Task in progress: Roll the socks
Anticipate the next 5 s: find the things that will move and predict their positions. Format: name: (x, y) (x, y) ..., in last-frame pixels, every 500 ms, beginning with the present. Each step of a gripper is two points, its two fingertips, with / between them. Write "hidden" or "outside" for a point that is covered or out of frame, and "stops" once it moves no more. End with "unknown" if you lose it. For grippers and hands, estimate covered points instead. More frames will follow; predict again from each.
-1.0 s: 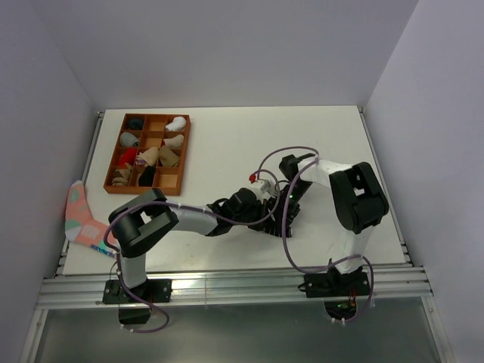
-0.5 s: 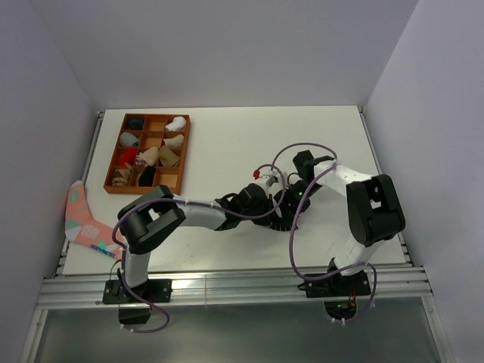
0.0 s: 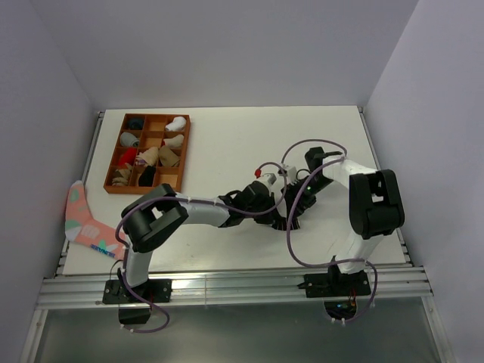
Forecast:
black striped sock: (282, 218) (282, 219) (281, 222) (280, 222) (279, 219) (278, 217) (278, 216) (278, 215) (277, 213) (274, 209) (265, 201)
robot's left gripper: (280, 221)/(280, 221) (280, 221)/(280, 221) (280, 220)/(280, 220) (247, 216)/(255, 213) (268, 225)/(276, 220) (272, 222)/(280, 216) (271, 218)/(278, 211) (272, 214)/(276, 210) (272, 212)/(276, 208) (271, 207)/(274, 204) (261, 199)/(264, 197)
robot's right gripper: (288, 220)/(295, 214) (288, 225)/(294, 222) (291, 225)/(291, 225) (286, 223)/(287, 223) (282, 221)/(283, 221) (280, 218)/(281, 218) (279, 216)/(280, 216) (279, 217)/(280, 217) (280, 215)/(280, 215) (278, 211)/(279, 211) (280, 211)/(284, 208)

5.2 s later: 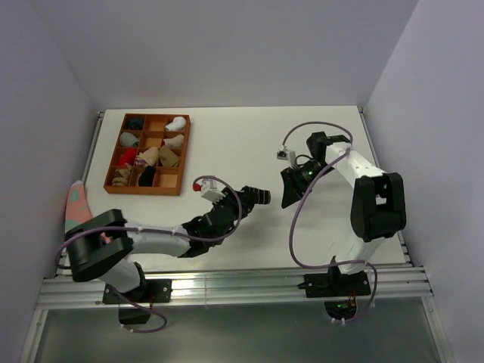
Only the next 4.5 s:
black striped sock: (259, 197) (202, 176) (171, 176) (169, 174) stops
robot's left gripper: (252, 193)/(255, 191) (181, 168)/(185, 164) (163, 172)/(166, 168) (165, 172)/(168, 168) (166, 176)/(170, 172) (166, 177)/(170, 174) (159, 181)/(171, 172) (157, 167)/(171, 157) (212, 168)/(230, 166) (237, 185)/(254, 186)
robot's right gripper: (282, 207)/(287, 203) (291, 184)/(299, 177) (293, 179)/(301, 173) (295, 182)/(302, 175) (296, 185)/(303, 179) (296, 188)/(303, 181) (297, 187)/(304, 180) (298, 184)/(306, 176) (295, 181)/(313, 165) (299, 182)/(319, 167)

